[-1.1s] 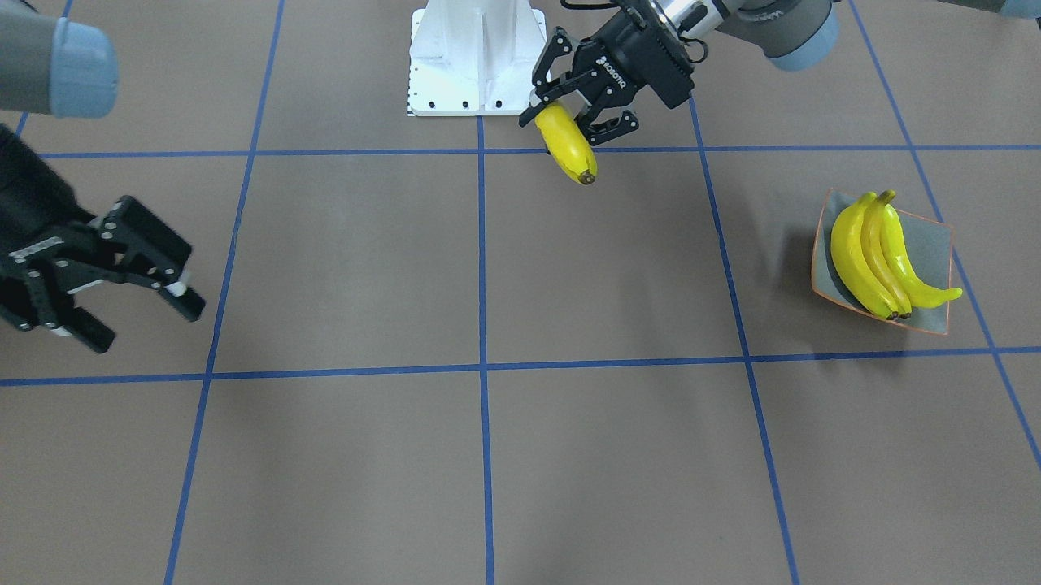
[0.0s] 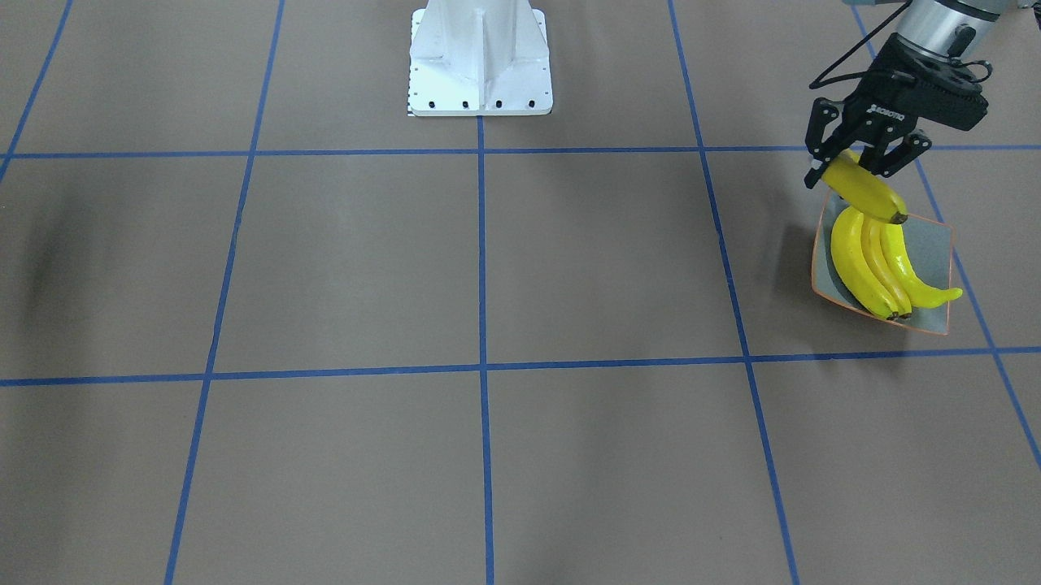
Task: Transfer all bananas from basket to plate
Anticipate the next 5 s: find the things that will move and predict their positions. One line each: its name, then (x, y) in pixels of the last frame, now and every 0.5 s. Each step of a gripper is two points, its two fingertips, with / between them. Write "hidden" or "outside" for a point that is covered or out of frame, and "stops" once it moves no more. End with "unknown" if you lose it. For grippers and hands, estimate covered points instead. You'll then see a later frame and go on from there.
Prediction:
single yellow banana: (864, 187) (884, 208) (904, 229) (925, 249) (919, 248) (904, 247) stops
robot's left gripper: (833, 196)/(803, 186) (907, 230)/(876, 217) (928, 265)/(900, 249) (927, 268)/(901, 252) (917, 264)/(892, 249) (927, 267)/(885, 240) (928, 266)/(875, 230) (949, 260)/(893, 224) outside/(1028, 206) outside outside

